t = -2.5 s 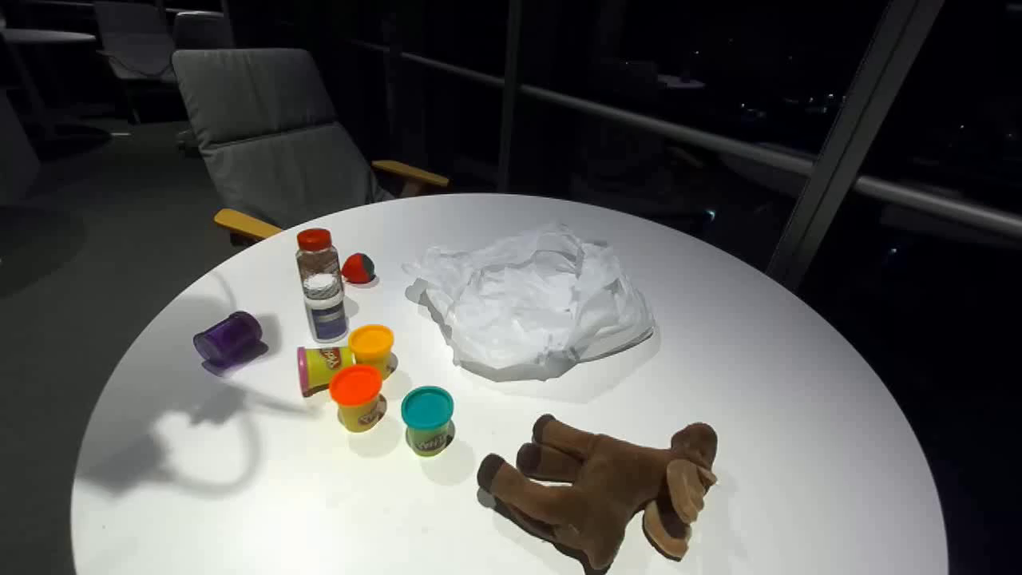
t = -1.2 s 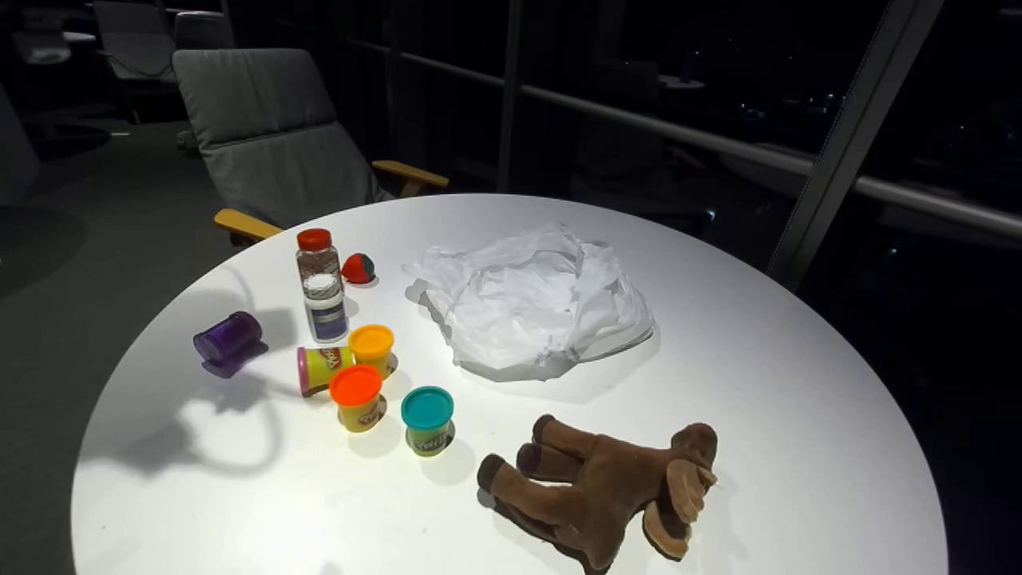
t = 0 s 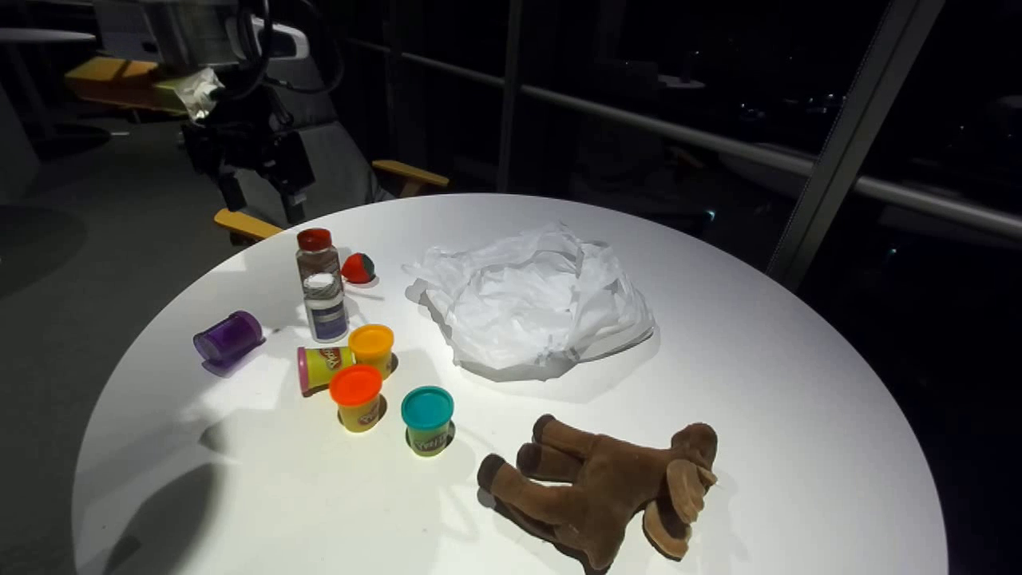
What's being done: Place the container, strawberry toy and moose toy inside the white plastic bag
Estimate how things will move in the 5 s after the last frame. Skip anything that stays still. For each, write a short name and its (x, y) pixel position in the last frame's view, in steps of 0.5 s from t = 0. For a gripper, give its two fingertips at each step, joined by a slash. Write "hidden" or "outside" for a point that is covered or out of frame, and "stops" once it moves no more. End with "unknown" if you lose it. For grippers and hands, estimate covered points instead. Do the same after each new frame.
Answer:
spice jar with red cap: (319, 265) (319, 265) (319, 265) (322, 262) (363, 220) (462, 188) (501, 226) (539, 264) (550, 295) (569, 321) (569, 321)
gripper: (297, 219)/(242, 209) (327, 241)/(278, 233) (327, 243)/(287, 237) (325, 244)/(300, 241) (367, 188)/(342, 188) (476, 162)/(449, 163) (543, 229)/(518, 224) (548, 251)/(526, 241) (559, 235)/(520, 219) (440, 151)/(398, 142) (360, 231)/(312, 225)

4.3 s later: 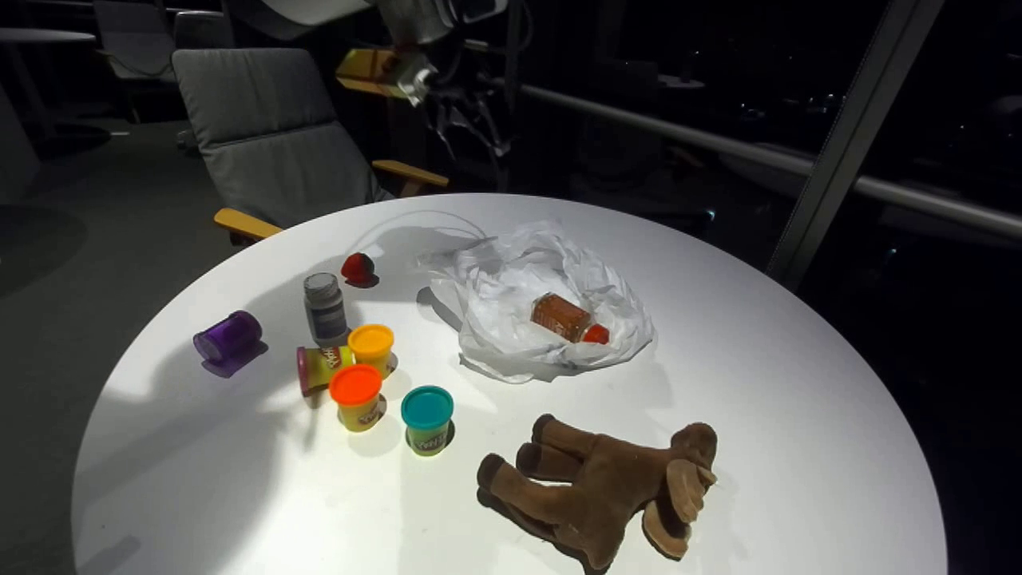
red strawberry toy: (358, 268) (358, 268) (358, 268) (358, 268) (360, 269) (367, 259) (406, 218) (482, 243) (509, 288) (513, 300) (513, 300)
gripper: (500, 167)/(459, 156) (362, 195)/(316, 187) (381, 272)/(332, 266) (391, 267)/(344, 260) (390, 277)/(346, 268) (383, 275)/(360, 269) (421, 221)/(397, 218) (509, 247)/(484, 246) (534, 288)/(508, 284) (526, 234)/(481, 227) (384, 199)/(342, 189)

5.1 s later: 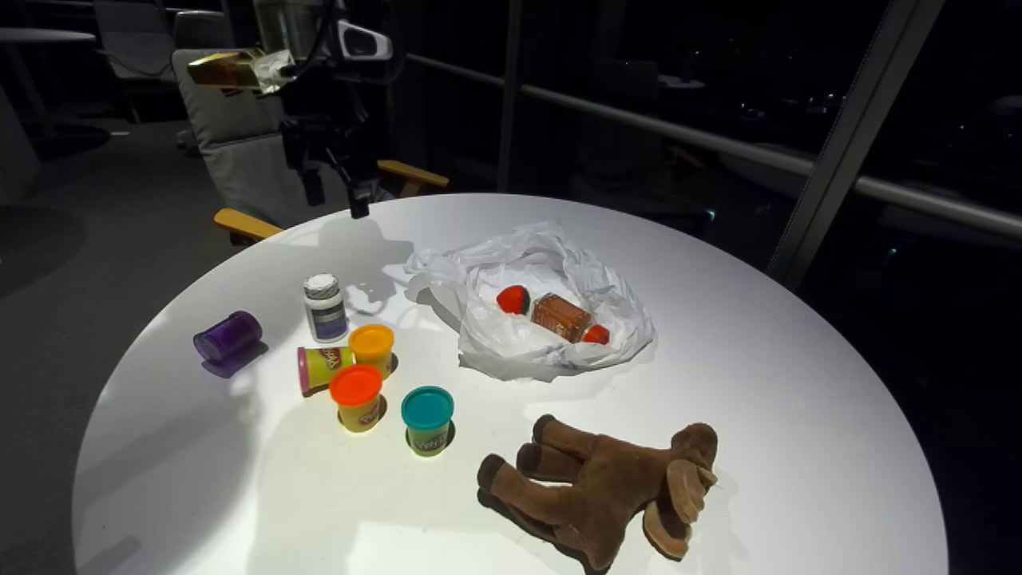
white pill bottle with blue label: (326, 308) (326, 308) (326, 308) (334, 288) (388, 227) (466, 235) (516, 253) (529, 258) (533, 268) stops
gripper: (363, 215)/(321, 205) (339, 286)/(298, 272) (345, 298)/(306, 281) (340, 300)/(318, 289) (399, 217)/(375, 208) (490, 221)/(466, 213) (530, 248)/(507, 239) (541, 256)/(518, 246) (536, 210)/(496, 196) (428, 208)/(387, 196) (380, 308)/(335, 290)

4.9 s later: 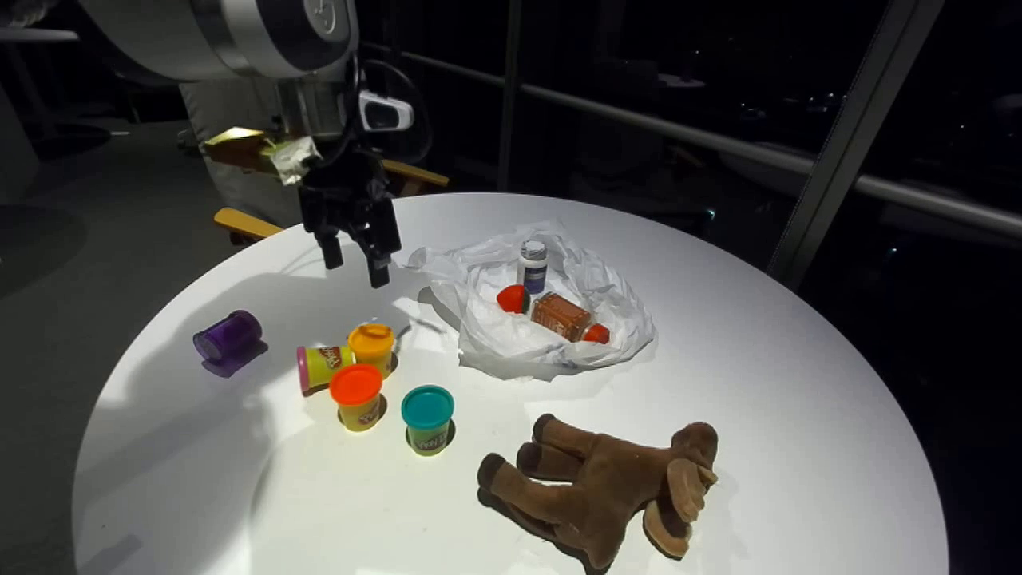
Play-Doh tub with yellow-orange lid: (372, 351) (372, 351) (372, 351) (372, 351) (372, 351) (372, 351) (386, 335) (416, 213) (464, 232) (489, 266) (493, 275)
gripper: (381, 285)/(337, 268) (395, 332)/(345, 314) (404, 348)/(352, 327) (414, 346)/(362, 316) (395, 343)/(343, 310) (387, 362)/(344, 334) (394, 359)/(364, 342) (421, 214)/(389, 206) (476, 231)/(448, 223) (500, 274)/(475, 263) (511, 253)/(469, 235)

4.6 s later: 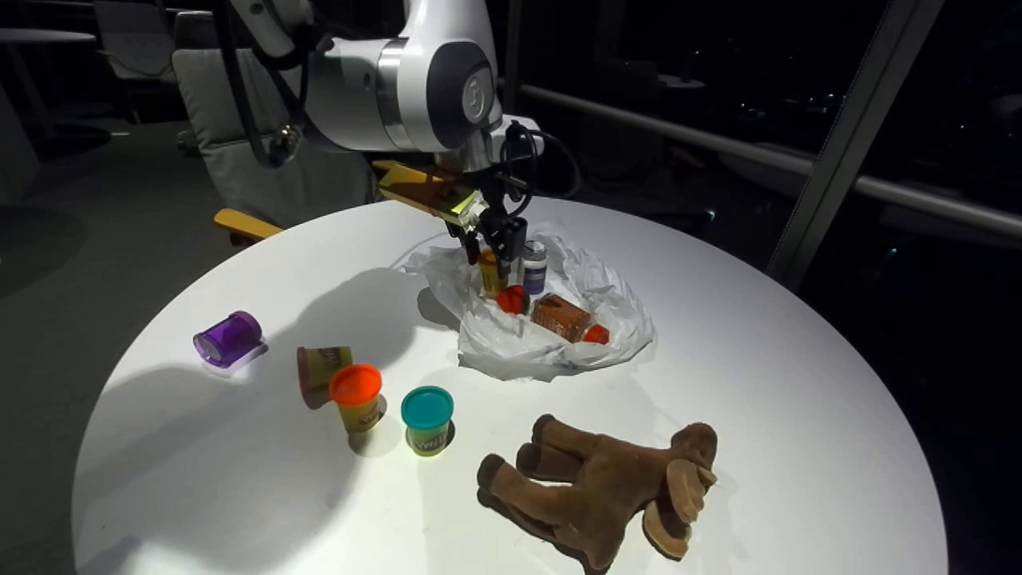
purple plastic container: (228, 339) (228, 339) (228, 339) (231, 339) (235, 340) (240, 339) (334, 316) (433, 291) (532, 267) (537, 273) (542, 279)
gripper: (503, 275)/(476, 263) (501, 238)/(459, 220) (344, 213)/(297, 201) (251, 301)/(195, 289) (257, 341)/(194, 330) (263, 350)/(228, 345) (356, 241)/(325, 238) (507, 221)/(477, 219) (551, 277)/(524, 272) (573, 260)/(530, 251) (538, 224)/(490, 216)

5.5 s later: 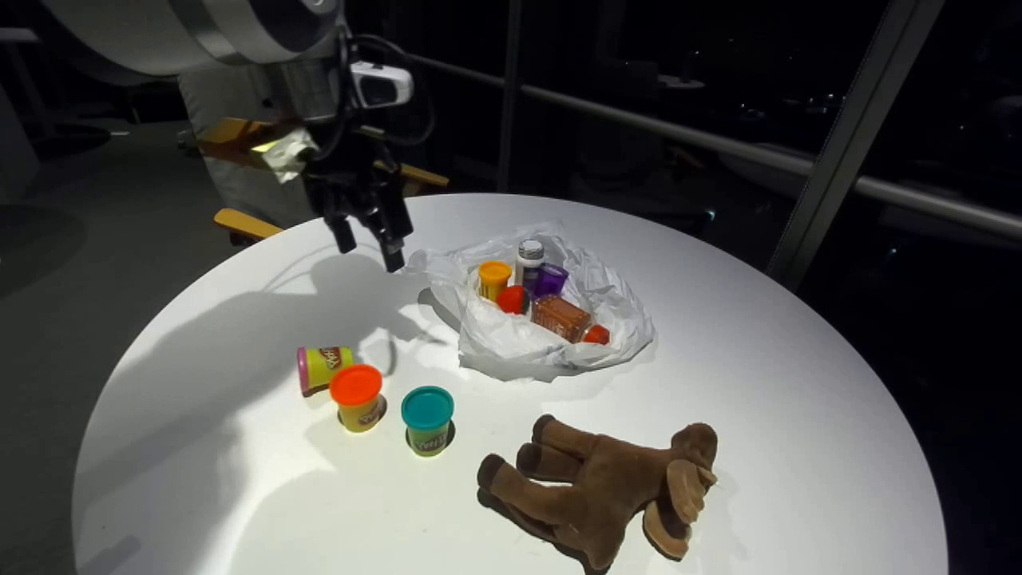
Play-Doh tub with pink lid: (324, 369) (324, 369) (324, 369) (324, 369) (319, 367) (384, 280) (465, 227) (510, 264) (516, 299) (513, 311) (513, 311)
gripper: (397, 267)/(351, 251) (297, 355)/(263, 327) (302, 374)/(274, 338) (330, 382)/(307, 342) (321, 385)/(312, 362) (360, 297)/(348, 277) (480, 229)/(462, 216) (523, 281)/(506, 269) (529, 263)/(496, 246) (451, 239)/(415, 221) (326, 306)/(294, 281)

